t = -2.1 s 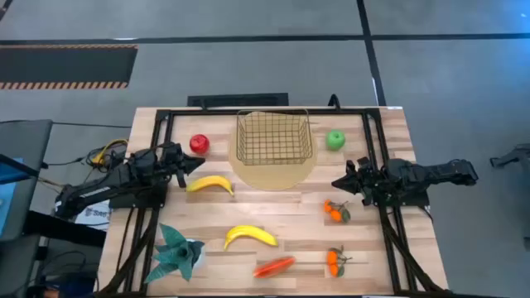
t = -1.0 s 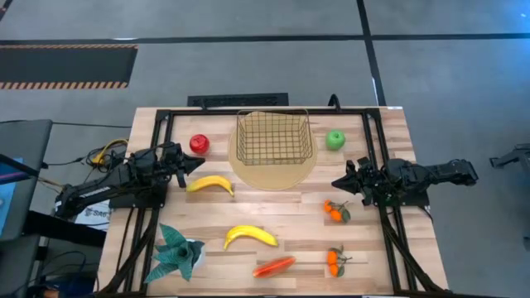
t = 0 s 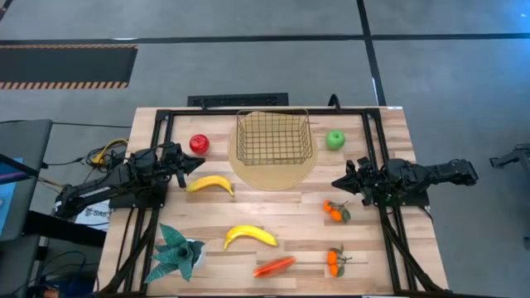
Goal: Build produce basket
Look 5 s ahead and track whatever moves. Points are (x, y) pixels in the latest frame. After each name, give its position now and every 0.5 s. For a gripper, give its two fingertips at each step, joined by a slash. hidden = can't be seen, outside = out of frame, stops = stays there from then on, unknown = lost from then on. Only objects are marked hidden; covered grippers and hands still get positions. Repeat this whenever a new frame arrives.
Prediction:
robot's left gripper: (206, 161)/(206, 161) (206, 161)/(206, 161) (206, 161)/(206, 161) (206, 161)/(206, 161) (205, 158)/(205, 158) (200, 148)/(201, 149) (186, 140)/(188, 142) (189, 140)/(194, 144) (189, 140)/(195, 145) stops
robot's right gripper: (332, 186)/(332, 185) (332, 186)/(332, 185) (334, 179)/(333, 178) (333, 175)/(333, 174) (340, 164)/(339, 163) (343, 158)/(342, 157) (356, 142)/(355, 141) (362, 139)/(361, 138) (362, 144)/(361, 142) stops

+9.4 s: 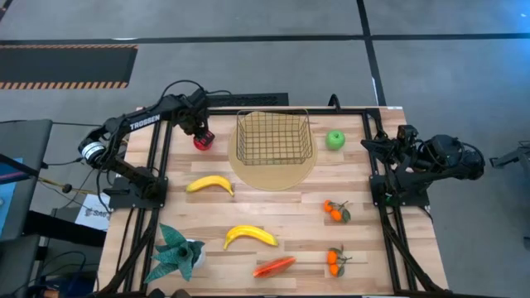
red apple: (202, 142) (202, 142) (203, 142) (203, 141) (207, 135) (232, 124) (257, 135) (262, 148) stops
robot's left gripper: (196, 132)/(202, 137) (198, 135)/(204, 139) (200, 136)/(205, 140) (201, 137)/(202, 137) (206, 131)/(206, 131) (227, 122)/(227, 122) (260, 132)/(260, 132) (262, 146)/(262, 146) (262, 150)/(262, 150) (261, 150)/(261, 151) (260, 145)/(261, 148)

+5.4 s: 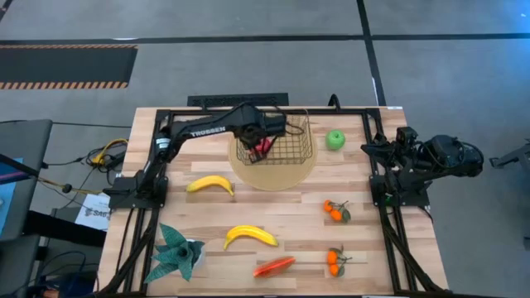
robot's left gripper: (248, 138)/(249, 140) (231, 152)/(231, 152) (220, 159)/(220, 159) (209, 137)/(209, 137) stops
robot's right gripper: (362, 149)/(361, 147) (363, 151)/(361, 149) (352, 154)/(352, 153) (350, 148)/(350, 148) (346, 152)/(350, 152) (333, 144)/(338, 144) (333, 137)/(339, 137) (333, 133)/(339, 133) (331, 133)/(336, 133) (333, 134)/(339, 134) (330, 138)/(336, 137)

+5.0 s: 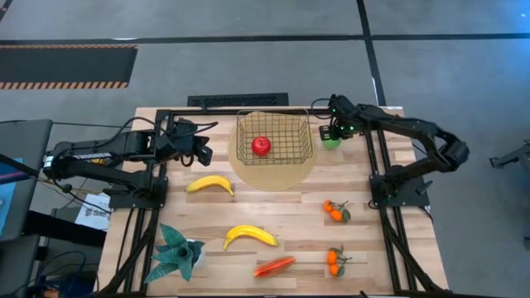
green apple: (330, 140) (333, 140) (333, 139) (332, 139) (333, 134) (310, 122) (290, 129) (288, 143) (290, 147) stops
robot's right gripper: (330, 138)/(336, 137) (331, 136)/(337, 136) (329, 134)/(335, 134) (331, 135)/(332, 135) (332, 130)/(332, 130) (318, 108)/(318, 108) (291, 126)/(291, 126) (287, 138)/(287, 138) (287, 142)/(287, 142) stops

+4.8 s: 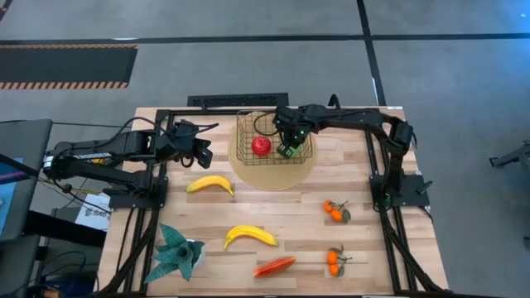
robot's right gripper: (288, 145)/(289, 144) (288, 146)/(290, 144) (289, 144)/(290, 144) (284, 179)/(285, 179) (281, 183)/(281, 183) (277, 188)/(277, 188) (285, 190)/(285, 190) (282, 189)/(282, 189) (279, 180)/(279, 180) (280, 181)/(280, 181) (279, 194)/(279, 194)

